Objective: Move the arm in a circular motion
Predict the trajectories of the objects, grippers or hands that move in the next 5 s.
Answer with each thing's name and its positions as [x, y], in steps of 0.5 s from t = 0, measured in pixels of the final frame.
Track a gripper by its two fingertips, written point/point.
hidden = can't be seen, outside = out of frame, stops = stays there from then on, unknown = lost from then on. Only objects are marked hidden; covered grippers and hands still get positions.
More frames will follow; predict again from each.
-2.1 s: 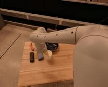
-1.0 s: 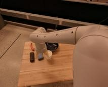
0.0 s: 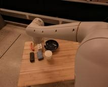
robot's right gripper: [34, 47]/[45, 45] [36, 46]/[46, 43] [39, 40]/[48, 37] [38, 37]/[47, 35] [42, 35]/[50, 32] [35, 39]/[42, 35] [27, 43]/[34, 38] [25, 46]/[33, 40] [34, 43]/[43, 38] [42, 37]/[51, 33] [37, 37]/[44, 32]

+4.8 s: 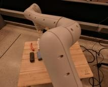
robot's right gripper: [40, 36]/[48, 31] [32, 40]/[39, 35] [25, 47]/[33, 40] [32, 46]/[40, 39] [41, 36]/[50, 31] [37, 34]/[45, 29] [27, 39]/[34, 33] [21, 47]/[28, 41] [26, 50]/[33, 42] [40, 43]/[47, 36] [41, 38]/[47, 31]

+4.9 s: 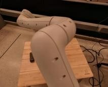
robot's right gripper: [43, 38]/[49, 31] [33, 42]/[38, 34] [28, 50]/[32, 41] [36, 49]/[41, 40] [41, 39]/[48, 31] [35, 36]/[42, 30] [26, 41]/[32, 34] [19, 49]/[27, 42] [29, 46]/[37, 40] [39, 36]/[48, 32] [34, 36]/[42, 32]

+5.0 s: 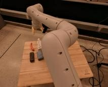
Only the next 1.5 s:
robot's right gripper: [34, 36]/[42, 32] [25, 43]/[32, 38] [20, 50]/[28, 44] [29, 49]/[37, 43]

